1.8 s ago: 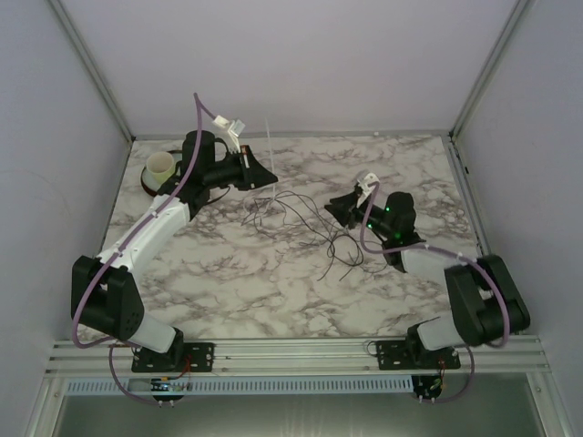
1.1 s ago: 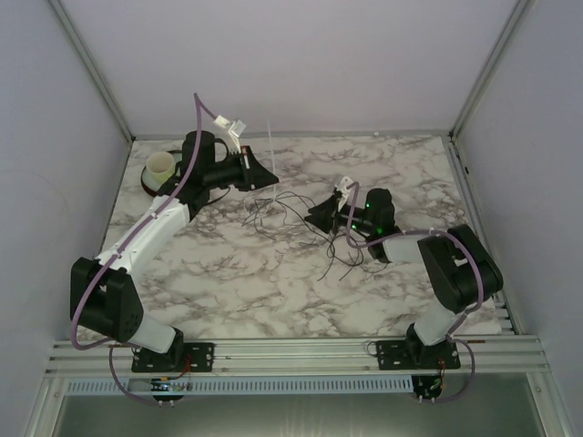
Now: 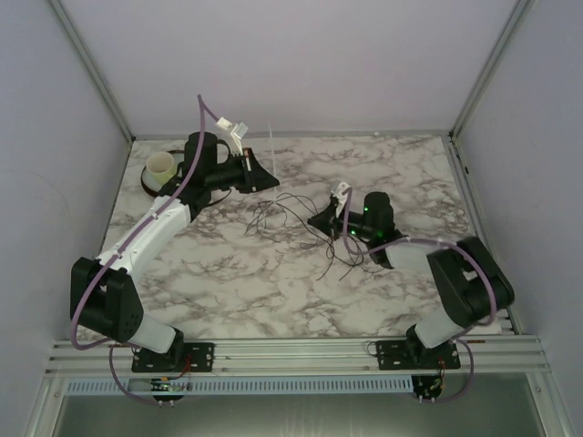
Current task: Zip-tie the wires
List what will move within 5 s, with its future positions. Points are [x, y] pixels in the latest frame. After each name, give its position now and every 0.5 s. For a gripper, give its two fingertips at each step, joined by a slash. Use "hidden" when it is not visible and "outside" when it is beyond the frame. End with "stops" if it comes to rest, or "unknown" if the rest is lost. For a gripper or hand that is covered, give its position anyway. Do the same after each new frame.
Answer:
robot's right gripper: [308, 220]/[308, 219] [343, 224]/[344, 223] [351, 224]/[352, 224] [366, 223]/[367, 223] [375, 222]/[375, 222] [370, 224]/[378, 221] [336, 196]/[346, 188] [279, 190]/[285, 183] [275, 188]/[278, 184] [274, 191]/[275, 190] [276, 190]/[276, 189]

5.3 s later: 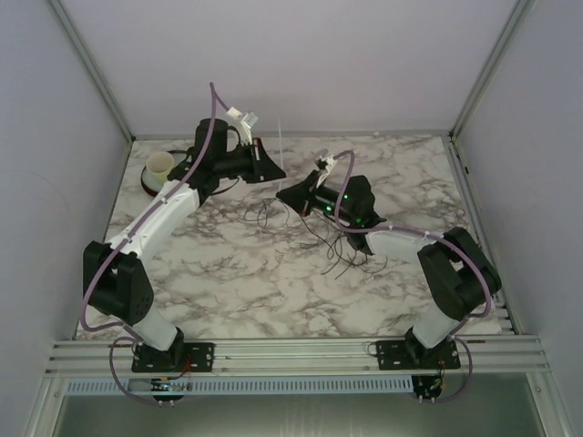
bundle of thin dark wires: [313, 229] [315, 233] [313, 236] [310, 237] [306, 238] stops
white zip tie: [281, 159] [282, 165] [279, 173] [272, 181] [265, 188] [261, 196] [261, 204] [258, 214] stops
robot's left gripper: [285, 173]/[285, 173] [286, 168]/[286, 168] [282, 175]/[282, 175] [266, 174]/[266, 174] [265, 192]/[265, 192] [263, 188]/[263, 188] [261, 193]/[263, 192] [248, 182]/[270, 177] [214, 178]/[242, 175] [182, 210]/[210, 201] [166, 226]/[197, 217]
robot's right gripper: [276, 195]/[276, 194] [278, 204]/[278, 203] [278, 211]/[283, 206] [308, 199]/[318, 192] [321, 202]/[333, 196] [330, 201]/[344, 196] [335, 200]/[352, 195] [351, 194]/[377, 189] [390, 199]/[423, 201] [413, 226]/[446, 233] [404, 214]/[435, 217]

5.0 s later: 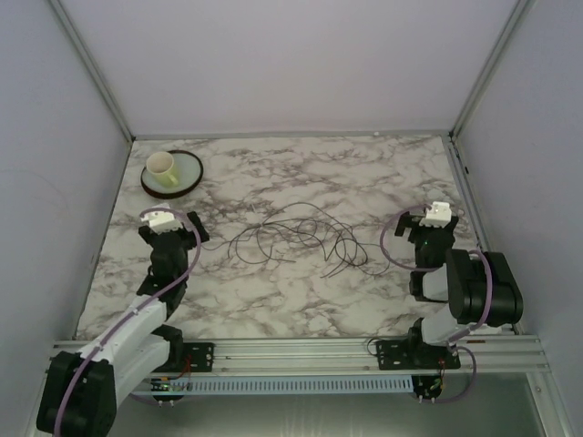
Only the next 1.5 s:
robot's left gripper: [166, 226]/[197, 217] [174, 229]/[205, 227] [165, 223]/[196, 216] [165, 224]/[195, 216]

